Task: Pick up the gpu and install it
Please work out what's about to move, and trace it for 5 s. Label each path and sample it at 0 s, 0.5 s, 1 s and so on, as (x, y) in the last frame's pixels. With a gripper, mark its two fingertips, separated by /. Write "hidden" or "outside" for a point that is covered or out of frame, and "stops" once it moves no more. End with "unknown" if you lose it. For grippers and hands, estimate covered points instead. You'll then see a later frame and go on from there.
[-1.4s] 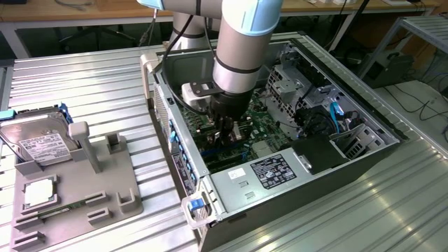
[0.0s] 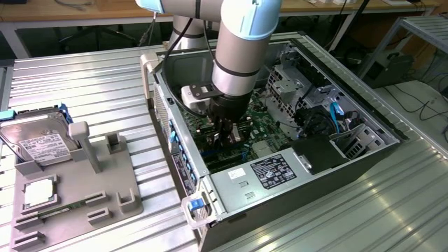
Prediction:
gripper: (217, 141)/(220, 148) (217, 141)/(220, 148) (217, 141)/(220, 148) (217, 142)/(220, 149) (216, 142)/(220, 149) (217, 136)/(221, 146) (221, 126)/(224, 132) (219, 130)/(219, 130) (208, 133)/(208, 133) (206, 134)/(206, 134) (206, 135)/(206, 135)

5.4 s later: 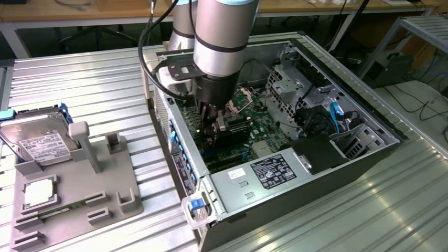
gripper: (205, 135)/(206, 136) (205, 137)/(205, 137) (205, 136)/(205, 137) (205, 134)/(206, 134) (206, 130)/(206, 130) (206, 129)/(206, 129) (203, 128)/(203, 128) stops

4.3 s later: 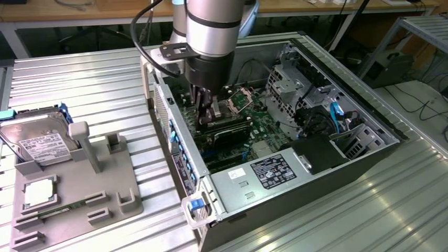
gripper: (201, 127)/(201, 128) (201, 127)/(202, 127) (200, 127)/(200, 127) (204, 126)/(204, 126) (202, 126)/(202, 126) (194, 126)/(195, 126) (191, 124)/(191, 125) (188, 125)/(188, 125) (187, 126)/(187, 126) (187, 127)/(187, 127) (187, 129)/(187, 129)

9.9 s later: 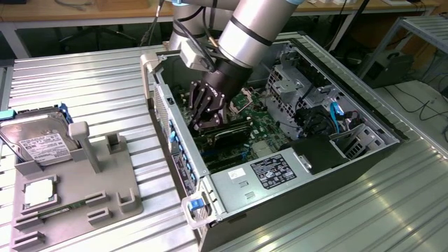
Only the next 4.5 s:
gripper: (189, 134)/(189, 135) (189, 134)/(189, 134) (188, 134)/(188, 134) (190, 135)/(190, 135) (193, 135)/(193, 135) (193, 135)/(193, 135) (193, 133)/(193, 134) (193, 133)/(194, 133) (194, 133)/(195, 133) (199, 133)/(199, 133)

